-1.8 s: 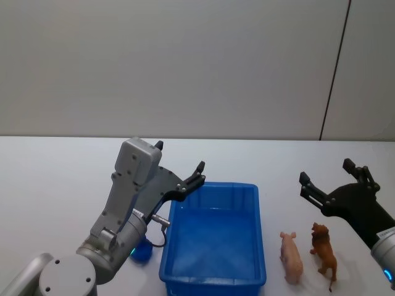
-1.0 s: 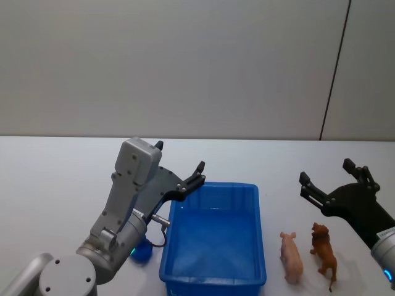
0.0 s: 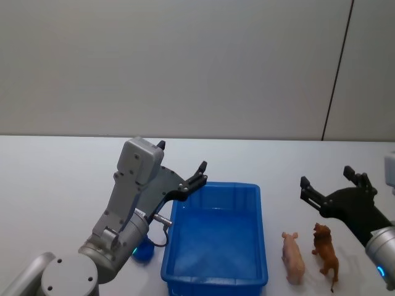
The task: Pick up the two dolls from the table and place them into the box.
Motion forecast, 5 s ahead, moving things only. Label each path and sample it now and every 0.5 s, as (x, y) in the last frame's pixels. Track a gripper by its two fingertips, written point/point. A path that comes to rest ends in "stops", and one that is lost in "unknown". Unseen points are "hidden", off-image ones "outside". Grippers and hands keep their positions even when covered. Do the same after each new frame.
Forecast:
brown toy lion: (323, 250) (323, 250) (323, 250) (323, 250) (323, 250) (323, 248) (312, 228) (294, 199) (263, 192) (231, 220) (221, 237)
right gripper: (304, 178)/(347, 167) (308, 198)/(352, 190) (314, 216)/(357, 210) (314, 234)/(357, 228) (313, 249)/(348, 242) (317, 253)/(341, 252) (306, 237)/(327, 237) (288, 210)/(310, 210) (259, 203)/(279, 200) (231, 210)/(256, 200) (233, 212)/(266, 197)

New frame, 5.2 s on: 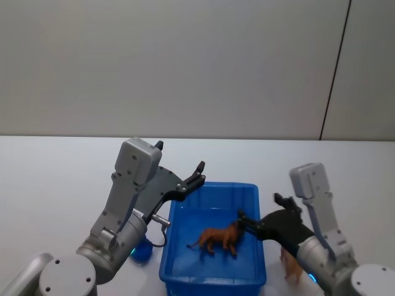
pink toy pig: (291, 258) (291, 258) (291, 258) (292, 257) (294, 252) (296, 232) (279, 204) (244, 208) (226, 259) (222, 269) (222, 269)
right gripper: (241, 211)/(276, 195) (268, 219)/(309, 208) (277, 239)/(317, 230) (277, 254)/(312, 246) (285, 254)/(306, 249) (287, 235)/(307, 231) (272, 209)/(291, 203) (237, 205)/(258, 197) (220, 208)/(252, 196) (242, 205)/(280, 192) (270, 202)/(311, 194)

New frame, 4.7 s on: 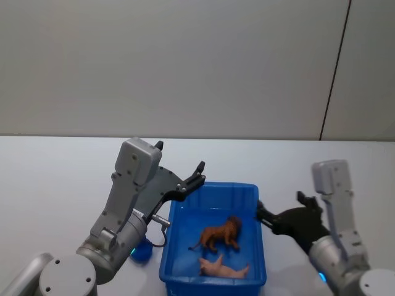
round blue toy with knob: (141, 249) (141, 249) (141, 249) (141, 249) (141, 249) (141, 249) (141, 249) (141, 249) (140, 248) (141, 236) (151, 214)
left gripper: (160, 142)/(203, 162) (153, 152)/(196, 171) (145, 162)/(188, 180) (129, 181)/(174, 197) (118, 198)/(163, 211) (118, 210)/(158, 221) (120, 218)/(158, 228) (125, 227)/(153, 234) (130, 233)/(148, 237) (134, 225)/(147, 229) (144, 205)/(155, 210)
right gripper: (259, 202)/(299, 193) (277, 202)/(319, 195) (296, 202)/(339, 197) (301, 202)/(345, 197) stops

